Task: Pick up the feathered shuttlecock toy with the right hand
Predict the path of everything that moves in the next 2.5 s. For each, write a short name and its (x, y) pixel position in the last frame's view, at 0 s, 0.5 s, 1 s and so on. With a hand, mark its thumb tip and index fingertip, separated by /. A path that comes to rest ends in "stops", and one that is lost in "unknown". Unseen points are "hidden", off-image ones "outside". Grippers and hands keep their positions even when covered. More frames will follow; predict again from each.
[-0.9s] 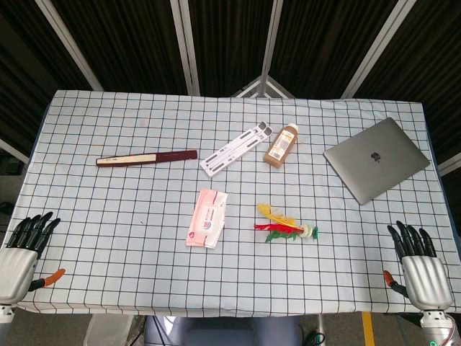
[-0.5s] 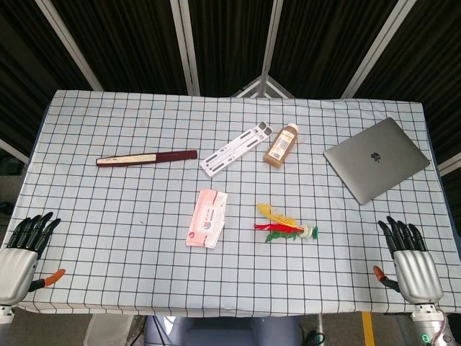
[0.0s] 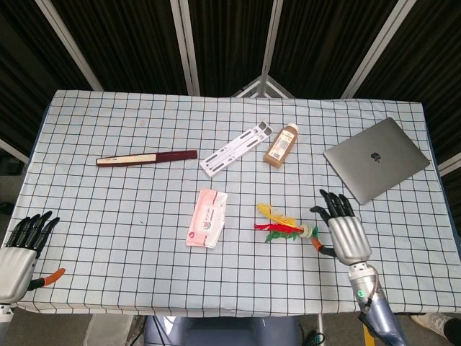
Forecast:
feathered shuttlecock toy: (286, 226) (286, 226) (287, 225) (283, 226) (300, 212) (323, 210)
right robot hand: (313, 239)/(311, 210) (281, 235)/(281, 219) (264, 229)/(264, 226) (260, 231)/(261, 228) (292, 210)/(293, 208) (327, 213)/(326, 203)

